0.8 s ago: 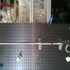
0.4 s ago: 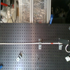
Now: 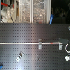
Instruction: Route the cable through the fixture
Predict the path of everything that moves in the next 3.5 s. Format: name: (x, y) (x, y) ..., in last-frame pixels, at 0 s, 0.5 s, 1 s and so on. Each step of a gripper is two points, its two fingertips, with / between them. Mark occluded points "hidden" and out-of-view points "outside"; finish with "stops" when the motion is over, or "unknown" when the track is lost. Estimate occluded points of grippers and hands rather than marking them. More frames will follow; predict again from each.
white cable with red mark: (35, 43) (34, 43) (32, 43) (30, 43) (29, 43) (28, 43) (26, 43) (24, 43)
robot's right gripper: outside (68, 43)/(68, 43) (62, 43)/(62, 43) (59, 44)/(59, 43) (58, 43)/(58, 43) (56, 42)/(56, 41) (53, 43)/(53, 42) (48, 42)/(49, 42)

